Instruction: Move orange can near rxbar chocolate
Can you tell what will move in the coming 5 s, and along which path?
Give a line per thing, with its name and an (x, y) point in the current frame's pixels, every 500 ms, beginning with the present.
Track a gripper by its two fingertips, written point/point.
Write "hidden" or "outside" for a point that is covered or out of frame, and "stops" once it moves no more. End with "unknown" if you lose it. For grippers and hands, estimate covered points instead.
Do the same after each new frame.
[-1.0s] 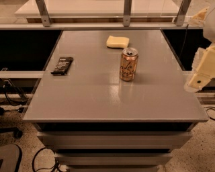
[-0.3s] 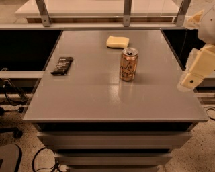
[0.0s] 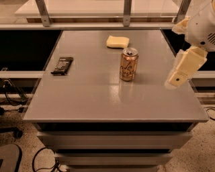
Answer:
orange can: (129, 64) (129, 64) (129, 64) (129, 64) (129, 64) (129, 64) (129, 64) (126, 59) (124, 55) (115, 52) (107, 48)
robot gripper: (169, 86)/(172, 30) (150, 87)/(156, 40) (139, 89)/(148, 49) (132, 91)/(144, 56) (128, 90)/(141, 59) (125, 84)/(138, 57) (123, 77)/(132, 56) (121, 70)/(129, 53) (118, 62)/(126, 50) (110, 59)/(118, 47) (102, 56)/(110, 43)

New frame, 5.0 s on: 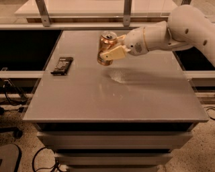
orange can: (107, 48) (89, 51) (75, 53) (70, 53) (69, 52) (70, 50) (72, 50) (73, 52) (74, 53) (75, 55) (75, 55)
robot gripper: (102, 56)/(110, 43) (85, 59)/(92, 46) (72, 61)/(78, 47) (67, 61)/(72, 47) (66, 60)/(71, 46) (67, 59)/(72, 46) (69, 59)/(74, 46) (71, 60)/(76, 46) (72, 61)/(77, 48) stops

